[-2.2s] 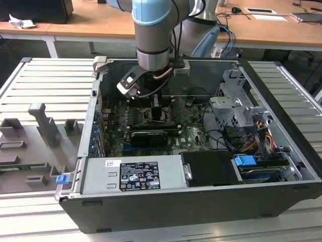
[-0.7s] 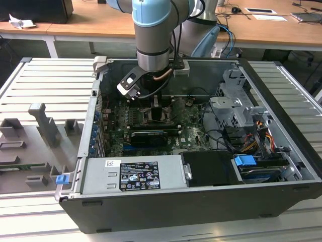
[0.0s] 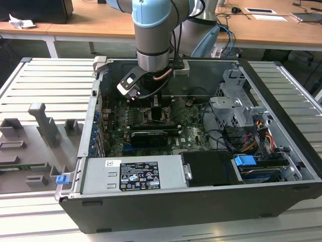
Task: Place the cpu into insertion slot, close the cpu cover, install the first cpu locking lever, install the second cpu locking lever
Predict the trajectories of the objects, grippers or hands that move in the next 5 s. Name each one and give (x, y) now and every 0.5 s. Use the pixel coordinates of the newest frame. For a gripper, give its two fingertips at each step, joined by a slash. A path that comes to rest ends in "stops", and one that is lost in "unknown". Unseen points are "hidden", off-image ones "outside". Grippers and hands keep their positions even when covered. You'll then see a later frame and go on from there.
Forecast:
gripper: (157, 124)/(155, 110) (156, 123)/(155, 109) (156, 122)/(155, 109) (157, 123)/(155, 109) (156, 123)/(155, 110) (156, 123)/(155, 112) (156, 122)/(156, 113) (156, 123)/(156, 112) (157, 122)/(155, 110) (156, 119)/(156, 112) (156, 116)/(156, 115)

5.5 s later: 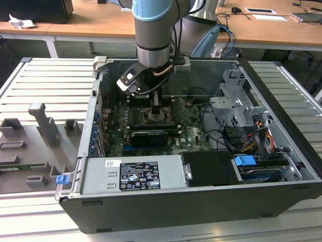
gripper: (156, 115)/(156, 115) (156, 114)/(156, 114) (158, 113)/(158, 113) (160, 110)/(160, 110) (161, 106)/(161, 106) (161, 106)/(161, 106) (161, 105)/(161, 105) stops

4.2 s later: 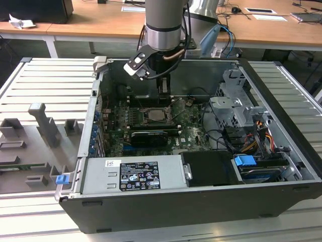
gripper: (163, 105)/(163, 105) (163, 105)/(163, 105) (163, 104)/(163, 104) (167, 103)/(167, 103) (168, 103)/(168, 102) (172, 102)/(172, 102) (175, 102)/(175, 102) (180, 102)/(180, 102) (183, 102)/(183, 102) stops

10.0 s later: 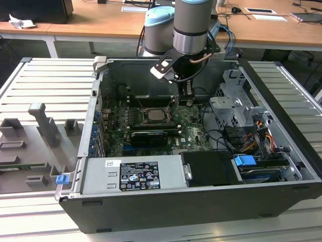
metal CPU socket cover: (173, 106) (172, 106) (172, 106) (171, 106) (171, 106) (171, 106) (170, 106) (169, 106) (169, 106) (164, 108) (157, 114)
gripper: (182, 106)/(182, 106) (182, 106)/(182, 106) (181, 106)/(181, 106) (180, 106)/(180, 106) (180, 106)/(180, 106) (179, 106)/(179, 106) (177, 106)/(177, 106) (176, 106)/(176, 106) (175, 106)/(175, 106) (173, 106)/(173, 106) (172, 107)/(172, 106)

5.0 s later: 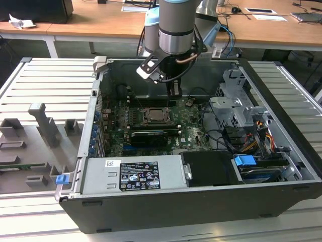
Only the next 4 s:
gripper: (172, 107)/(172, 106) (171, 109)/(171, 109) (169, 110)/(169, 110) (165, 110)/(165, 110) (160, 111)/(160, 110) (157, 111)/(157, 110) stops

